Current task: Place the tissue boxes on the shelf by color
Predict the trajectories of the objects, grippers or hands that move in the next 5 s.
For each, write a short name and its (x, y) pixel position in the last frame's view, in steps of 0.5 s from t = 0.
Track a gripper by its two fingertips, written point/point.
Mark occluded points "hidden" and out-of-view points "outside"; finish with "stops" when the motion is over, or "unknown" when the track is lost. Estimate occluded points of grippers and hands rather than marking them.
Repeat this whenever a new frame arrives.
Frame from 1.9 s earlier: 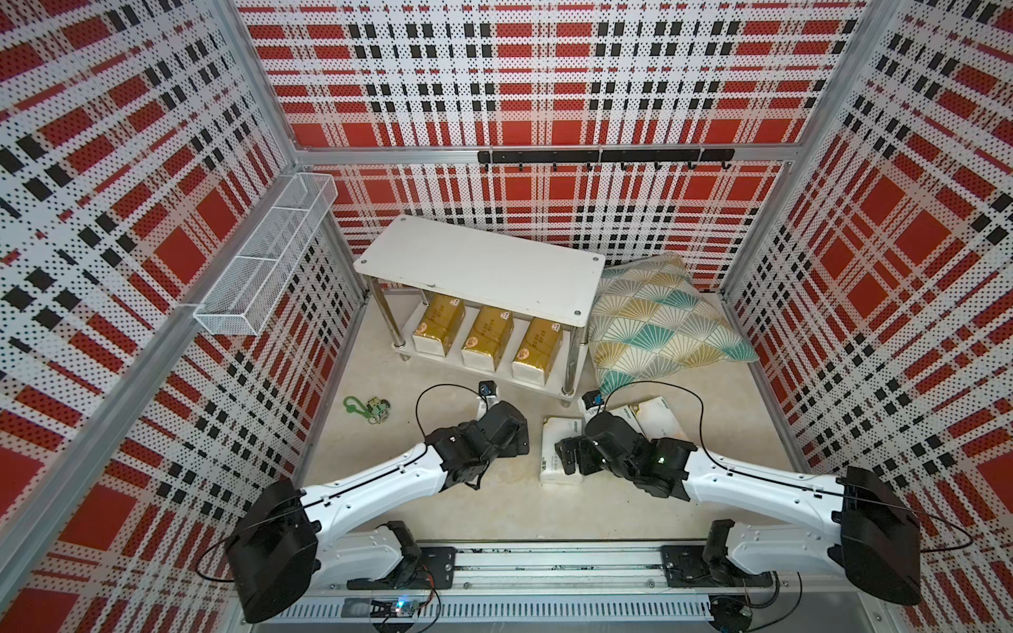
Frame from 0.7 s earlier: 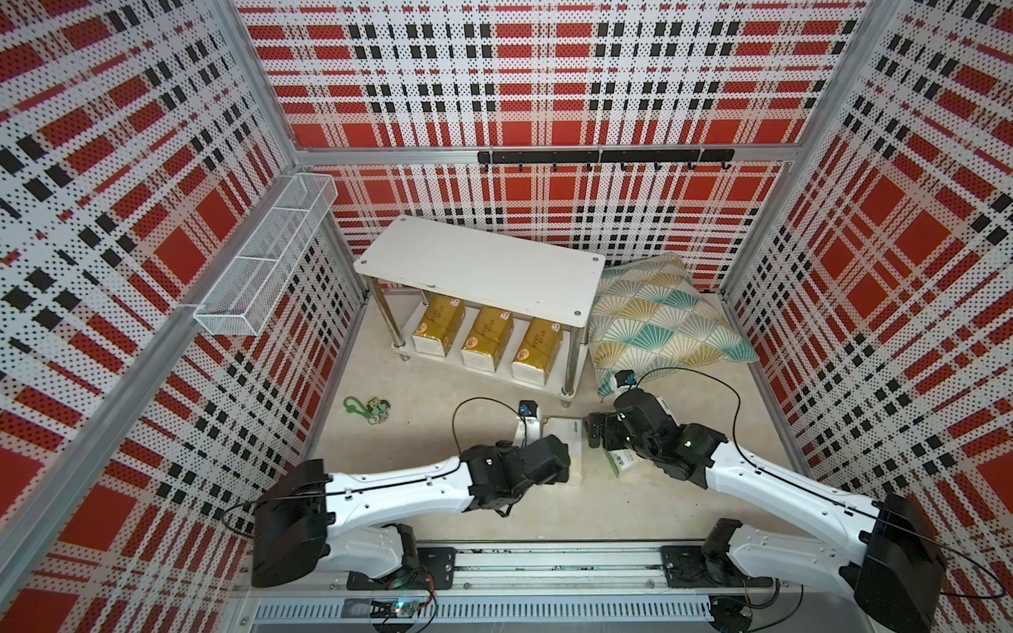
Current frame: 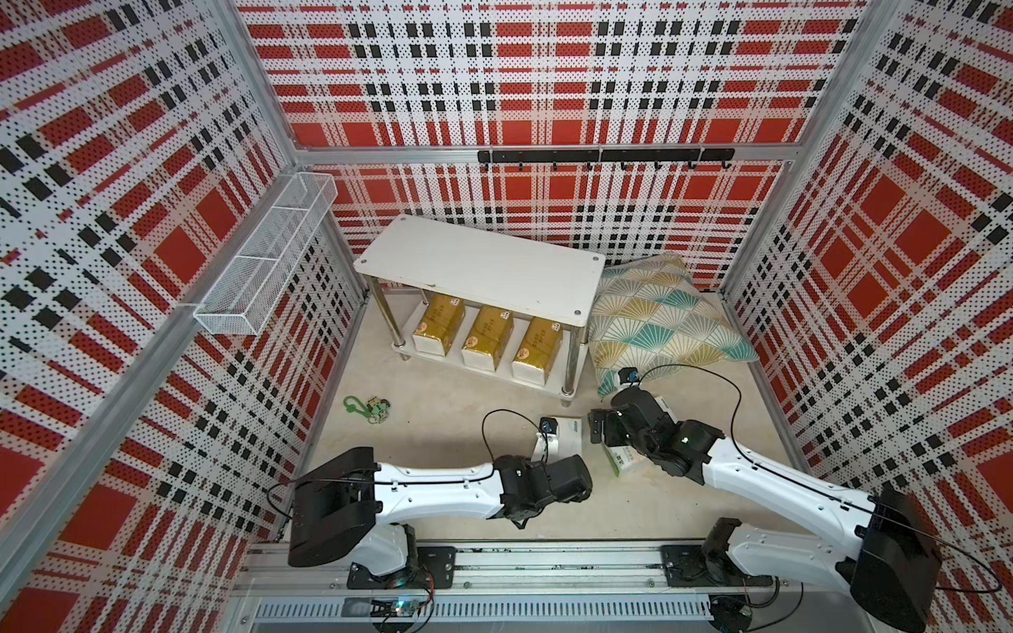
white tissue pack: (562, 449) (562, 449) (562, 449) (562, 449) (559, 449) (556, 449) (554, 449) (551, 449) (541, 441) (512, 417) (469, 377)
robot's left gripper: (534, 467)/(577, 472) (547, 460)/(590, 467) (542, 461)/(585, 468) (539, 468)/(581, 474) (533, 474)/(574, 480) (530, 475)/(571, 481) (529, 476)/(568, 481) (527, 475)/(565, 480) (520, 470)/(558, 475) (488, 448)/(527, 448) (449, 415)/(489, 411)

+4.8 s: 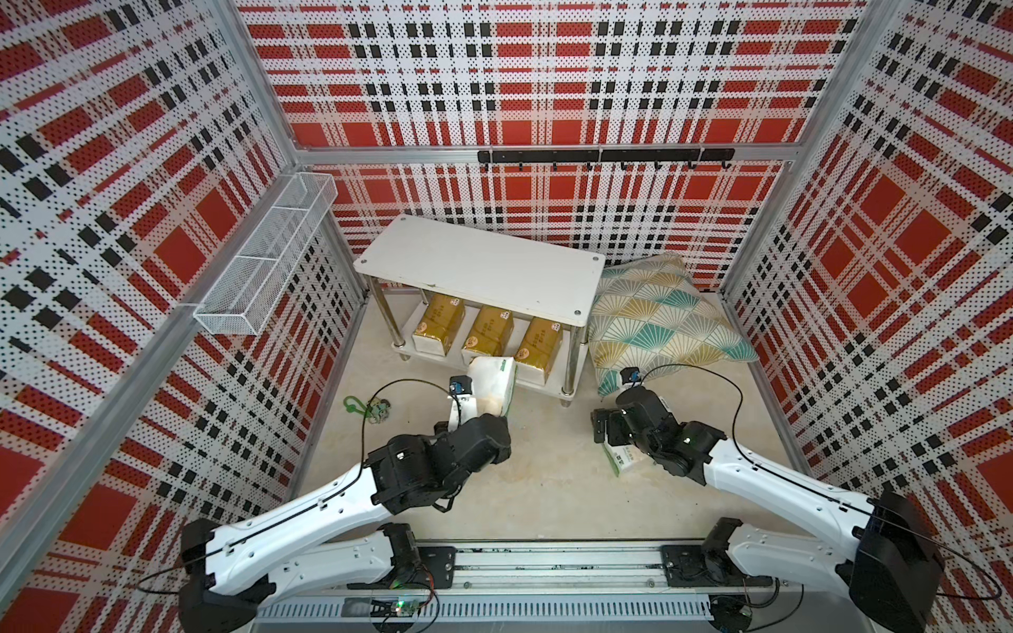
white tissue pack: (489, 391) (439, 357) (406, 313) (401, 267) (407, 243) (415, 238) stops
robot's left gripper: (466, 425)/(505, 422) (421, 399)/(463, 392) (381, 358)/(425, 349) (376, 307)/(419, 303) (378, 274)/(418, 273) (394, 264)/(430, 264) (395, 264)/(434, 265) (391, 263)/(435, 264) (389, 263)/(429, 265) stops
robot's right gripper: (593, 416)/(633, 412) (589, 416)/(628, 412) (586, 415)/(625, 410) (580, 414)/(618, 409) (573, 411)/(611, 403) stops

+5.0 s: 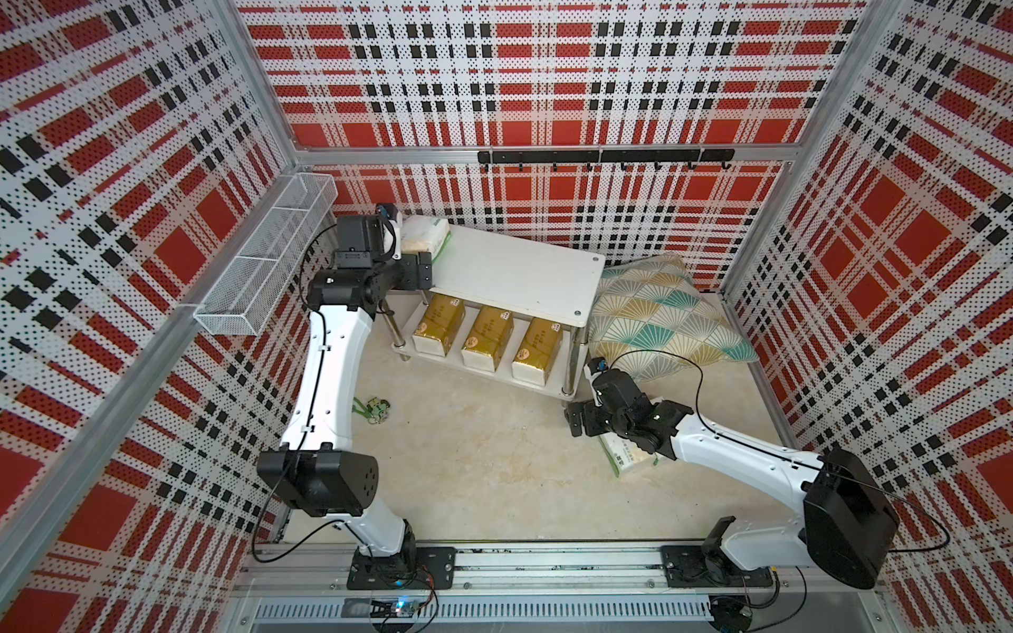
white tissue pack: (624, 440) (624, 440) (624, 440) (623, 440) (622, 440) (619, 441) (614, 442) (591, 442) (554, 444) (537, 446) (532, 451)
robot's left gripper: (383, 262)/(429, 265) (375, 255)/(423, 256) (387, 249)/(438, 249) (436, 294)/(488, 297) (480, 361)/(527, 370) (498, 384)/(544, 394) (498, 385)/(544, 395) (494, 399)/(538, 407) (478, 423)/(521, 423) (469, 425)/(512, 423) (463, 423)/(506, 420)
robot's right gripper: (566, 413)/(603, 404) (566, 414)/(602, 405) (568, 417)/(605, 408) (591, 432)/(631, 422) (607, 451)/(647, 442) (608, 445)/(648, 438) (599, 454)/(636, 446) (580, 458)/(614, 450) (539, 456)/(574, 449) (520, 456)/(555, 449) (510, 450)/(550, 444)

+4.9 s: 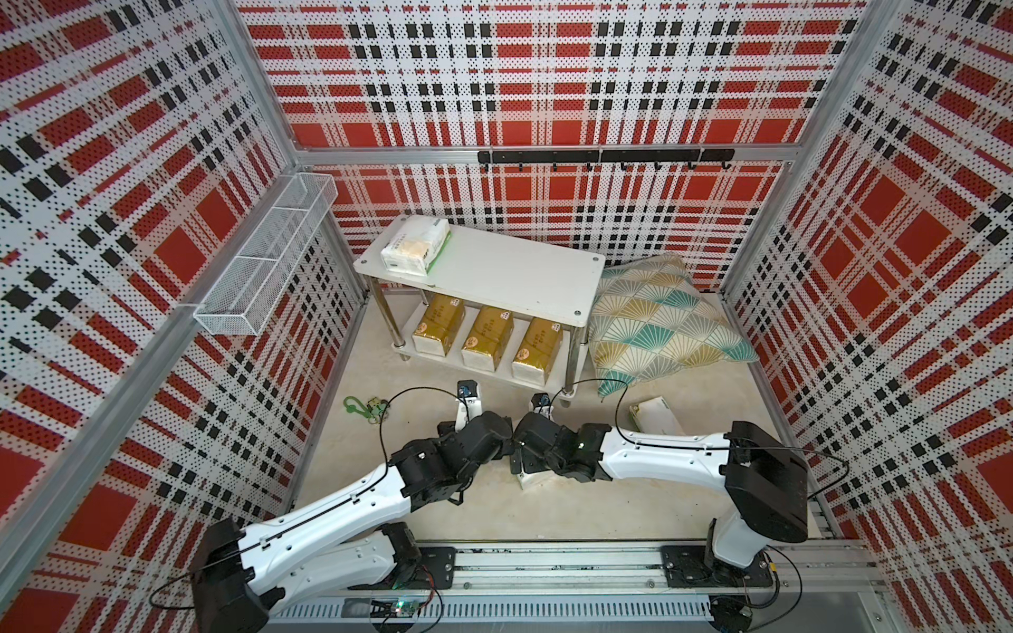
white tissue pack: (532, 451) (532, 450) (532, 449) (532, 448) (532, 448) (532, 448) (532, 448) (533, 448) (531, 449) (522, 449) (512, 448)
robot's left gripper: (464, 424)/(507, 421) (468, 426)/(512, 423) (500, 466)/(544, 460) (519, 470)/(561, 458) (512, 475)/(554, 463) (513, 471)/(554, 458) (515, 471)/(555, 458) (521, 472)/(562, 459) (516, 477)/(557, 468) (490, 481)/(533, 473) (488, 478)/(530, 471)
robot's right gripper: (510, 452)/(550, 447) (520, 438)/(561, 434) (569, 432)/(610, 432) (594, 420)/(635, 422) (599, 419)/(639, 421) (596, 415)/(636, 417) (593, 414)/(632, 415) stops

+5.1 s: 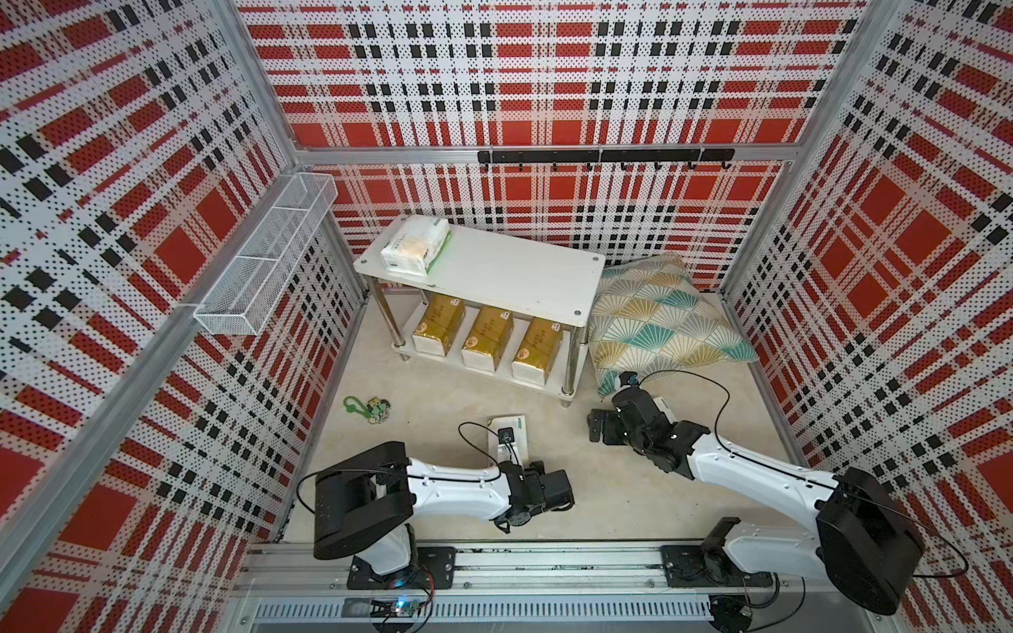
white tissue pack: (510, 448) (513, 447) (517, 431) (514, 398) (491, 355) (473, 302) (476, 266) (482, 253) (481, 255) stops
robot's left gripper: (488, 476)/(530, 469) (493, 473)/(529, 470) (494, 464)/(529, 462) (493, 425)/(532, 427) (469, 394)/(511, 396) (437, 329)/(479, 330) (453, 290)/(491, 296) (455, 273)/(491, 279) (452, 270)/(494, 277) (444, 268)/(492, 275) (442, 263)/(490, 270)

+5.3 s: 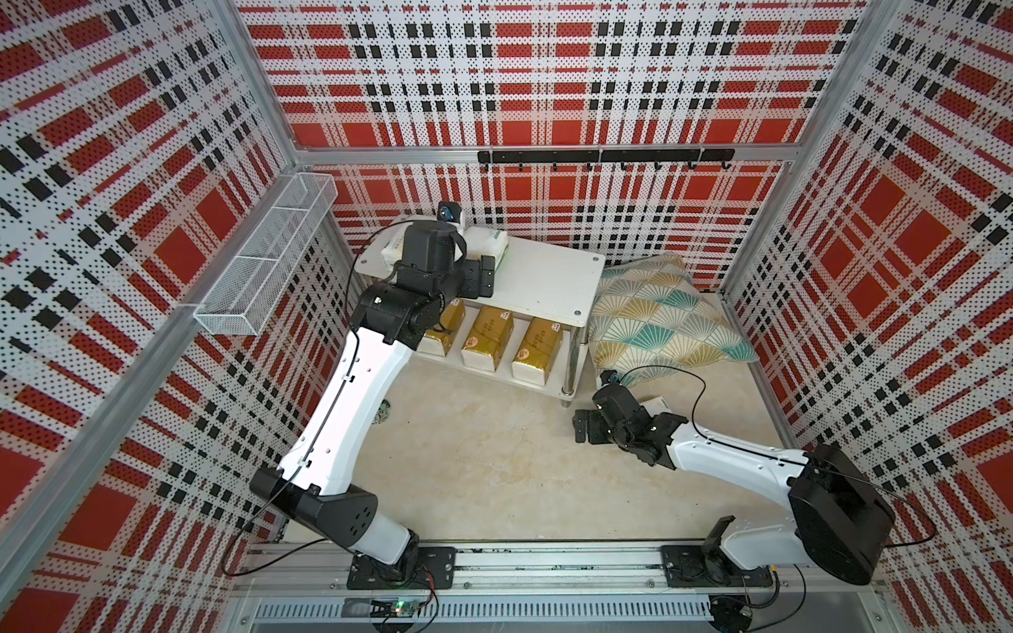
white tissue pack: (662, 429) (662, 429) (662, 429) (658, 430) (657, 430) (646, 434) (633, 442) (618, 447) (605, 448) (592, 447) (576, 445)
robot's left gripper: (439, 258)/(488, 264) (450, 272)/(503, 277) (478, 357)/(527, 366) (501, 394)/(547, 407) (497, 392)/(544, 403) (495, 391)/(542, 401) (493, 396)/(539, 405) (496, 417)/(541, 427) (500, 427)/(545, 437) (503, 432)/(547, 443) (508, 443)/(551, 456)
robot's right gripper: (573, 421)/(611, 419) (584, 417)/(624, 418) (633, 408)/(675, 420) (651, 416)/(691, 430) (638, 415)/(677, 425) (621, 423)/(660, 426) (611, 431)/(649, 439) (601, 429)/(637, 445) (590, 429)/(624, 449) (577, 432)/(610, 453) (562, 425)/(592, 448)

